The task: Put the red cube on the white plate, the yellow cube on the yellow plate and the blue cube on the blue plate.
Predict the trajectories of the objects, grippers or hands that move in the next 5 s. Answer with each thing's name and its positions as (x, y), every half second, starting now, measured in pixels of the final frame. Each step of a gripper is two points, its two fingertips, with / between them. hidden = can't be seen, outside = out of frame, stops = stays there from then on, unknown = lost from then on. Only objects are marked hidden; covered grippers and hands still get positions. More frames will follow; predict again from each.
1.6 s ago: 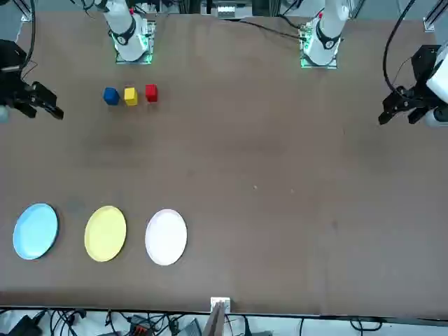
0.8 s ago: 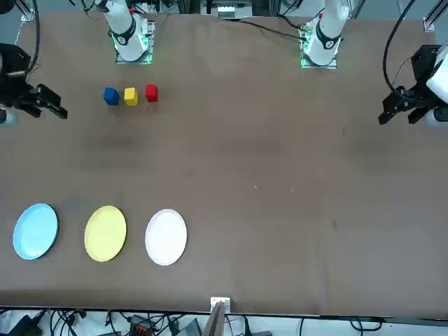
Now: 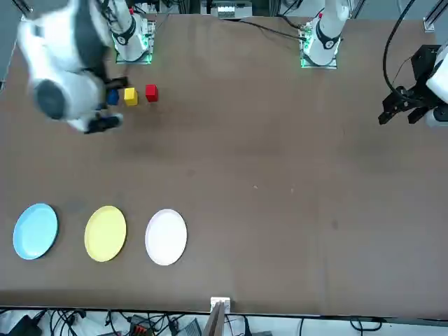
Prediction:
red cube: (151, 93) (151, 93) (151, 93) (151, 93) (151, 93) (151, 93) (151, 93) (151, 93) (151, 94) (150, 95) (141, 113)
left gripper: (127, 83)/(114, 87) (141, 84)/(129, 87) (155, 85)/(143, 87) (156, 86)/(144, 89) (157, 88)/(144, 90) (158, 90)/(145, 92) (159, 88)/(146, 91) (161, 87)/(147, 90) (160, 89)/(146, 92) (159, 91)/(145, 94) (150, 108)/(134, 111)

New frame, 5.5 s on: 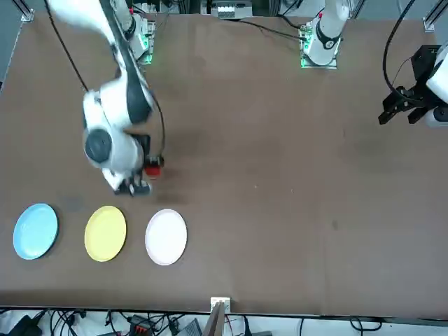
red cube: (153, 168) (157, 192) (160, 216) (163, 230) (164, 234) stops
left gripper: (162, 164)/(146, 165) (166, 188)/(151, 188) (170, 211)/(155, 212) (172, 224)/(157, 226) (172, 226)/(156, 230) (151, 227)/(138, 224) (113, 202)/(102, 196) (70, 160)/(61, 153) (65, 139)/(51, 133) (87, 128)/(69, 125) (107, 112)/(94, 114)

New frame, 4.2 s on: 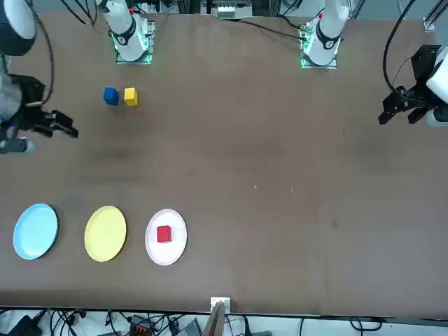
yellow cube: (131, 97) (131, 97) (131, 97) (131, 97) (131, 97) (131, 97) (131, 97) (130, 97) (121, 111) (111, 167) (102, 223)
left gripper: (77, 136)/(57, 131) (97, 120)/(82, 120) (117, 104)/(106, 108) (132, 92)/(124, 100) (134, 92)/(126, 99) (137, 92)/(127, 97) (137, 92)/(129, 97) (137, 92)/(129, 97) (129, 104)/(120, 109) (120, 161)/(112, 166) (111, 218)/(104, 222)

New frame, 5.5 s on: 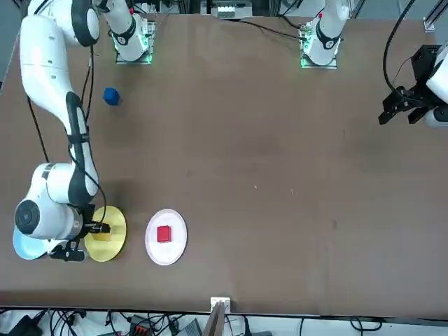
left gripper: (110, 227)/(104, 231) (112, 225)/(106, 230) (106, 230)/(102, 236) (81, 211)/(75, 213) (73, 154)/(68, 158) (77, 117)/(71, 118) (92, 107)/(85, 103) (108, 104)/(100, 98) (119, 102)/(111, 94) (118, 98)/(111, 93) (116, 95)/(109, 91)

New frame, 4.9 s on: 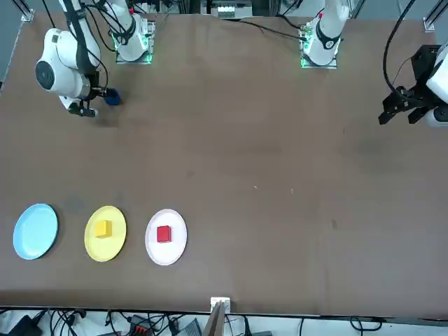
blue cube: (111, 96) (111, 96) (111, 96) (109, 94) (82, 124) (60, 185) (28, 226) (23, 223) (27, 221) (31, 221) (34, 221)
left gripper: (116, 95)/(109, 91) (115, 96)/(109, 91) (120, 101)/(111, 93) (115, 97)/(107, 90) (91, 125)/(82, 119) (70, 186)/(61, 181) (40, 228)/(31, 222) (34, 225)/(26, 218) (38, 223)/(30, 216) (41, 223)/(33, 216) (43, 226)/(35, 218)

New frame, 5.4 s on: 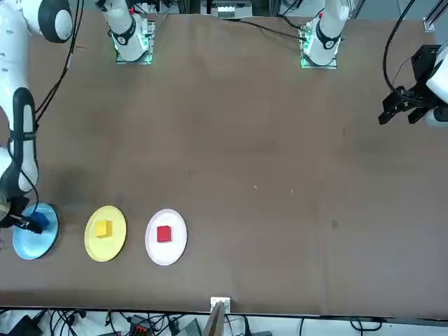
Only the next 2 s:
left gripper: (41, 232)/(34, 223) (41, 203)/(34, 197) (53, 154)/(46, 149) (72, 128)/(55, 125) (83, 127)/(56, 125)

